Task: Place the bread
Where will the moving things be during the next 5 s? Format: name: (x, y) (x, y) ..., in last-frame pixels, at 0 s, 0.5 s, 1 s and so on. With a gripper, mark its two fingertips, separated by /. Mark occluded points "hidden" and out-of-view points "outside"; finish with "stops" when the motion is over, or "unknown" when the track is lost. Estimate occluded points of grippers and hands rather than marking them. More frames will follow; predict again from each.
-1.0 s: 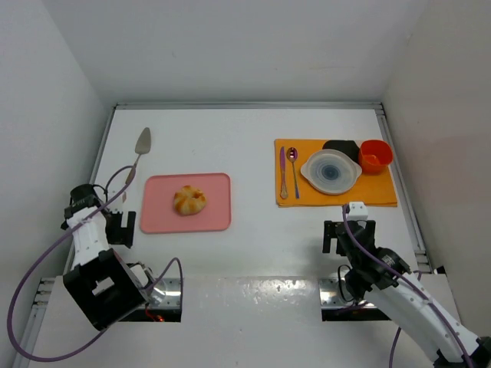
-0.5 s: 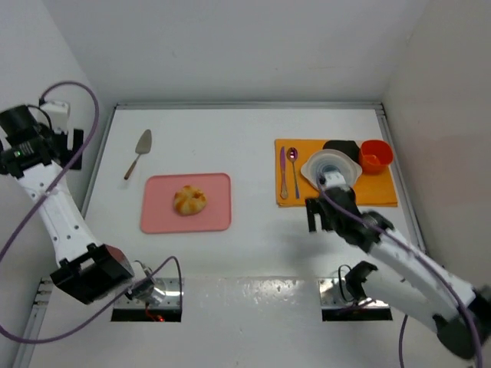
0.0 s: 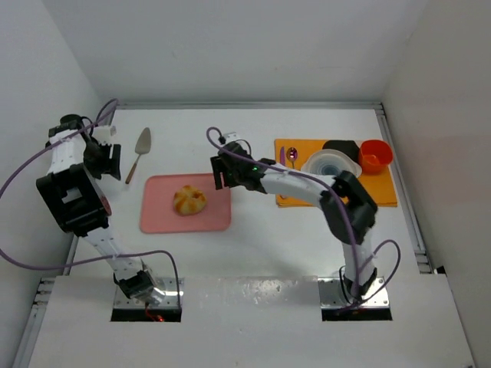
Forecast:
golden bread roll: (189, 200) (189, 200) (189, 200) (189, 200) (189, 200) (188, 200) (193, 203) (213, 215) (216, 210) (217, 205) (223, 200)
metal cake server with wooden handle: (138, 153) (138, 153) (140, 155) (137, 153) (133, 152) (145, 189) (155, 200) (179, 216) (194, 208) (195, 207) (199, 202)
robot's left gripper: (102, 177)/(119, 177) (125, 163)/(139, 166) (130, 169)/(138, 171) (134, 172)/(136, 172) (112, 167)/(114, 169) (115, 199)/(116, 201) (116, 197)/(116, 199) (146, 212)/(146, 214) (167, 210)/(167, 212) stops
robot's right gripper: (218, 180)/(236, 176) (218, 188)/(232, 186) (220, 189)/(233, 187) (222, 188)/(233, 187) (226, 185)/(238, 185) (230, 188)/(232, 189) (232, 190)/(232, 190) (234, 192)/(234, 192) (238, 193)/(238, 193) (237, 194)/(238, 194) (241, 173)/(249, 175)

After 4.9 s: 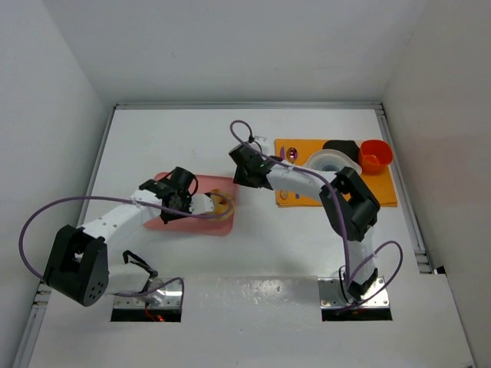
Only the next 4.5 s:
golden bread roll: (217, 205) (257, 169) (314, 153) (329, 173) stops
metal cake server with wooden handle: (195, 207) (226, 173) (284, 157) (303, 171) (305, 170) (305, 161) (268, 141) (141, 157) (121, 196) (120, 203)
robot's left gripper: (169, 211)/(169, 214) (205, 175)/(205, 177) (274, 165)/(275, 167) (282, 180)/(283, 182) (288, 175)/(288, 177) (288, 156)/(288, 158) (269, 134)/(269, 136) (125, 156)/(127, 157) (117, 229)/(119, 229) (119, 227)/(121, 227)
robot's right gripper: (240, 178)/(247, 180) (303, 159)/(311, 162) (347, 195)/(355, 199) (352, 211)/(358, 214) (353, 212)/(359, 215) (354, 212)/(359, 215) (353, 212)/(358, 215) (332, 225)/(350, 232) (325, 233)/(350, 241) (328, 237)/(353, 246)

